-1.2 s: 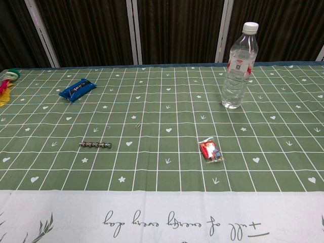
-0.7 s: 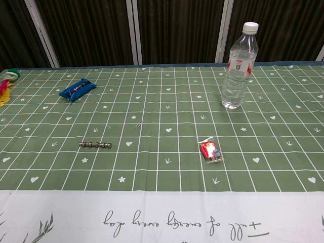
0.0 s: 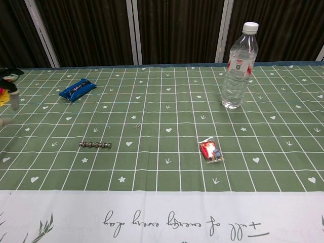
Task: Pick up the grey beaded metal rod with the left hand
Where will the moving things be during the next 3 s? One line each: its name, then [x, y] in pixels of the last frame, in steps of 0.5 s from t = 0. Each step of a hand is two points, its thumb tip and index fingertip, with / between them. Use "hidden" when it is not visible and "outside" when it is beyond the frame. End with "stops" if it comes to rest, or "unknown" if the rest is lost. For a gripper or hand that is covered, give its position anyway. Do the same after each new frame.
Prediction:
grey beaded metal rod: [96, 145] [96, 145] [96, 145] [98, 145] [99, 143] [101, 138] [104, 108]
silver robot hand: [12, 120]/[15, 108] [57, 137]/[59, 128] [78, 145]/[80, 139] [84, 147]/[85, 141] [85, 144]/[85, 139] [86, 132]/[87, 127] [92, 100]/[93, 96]

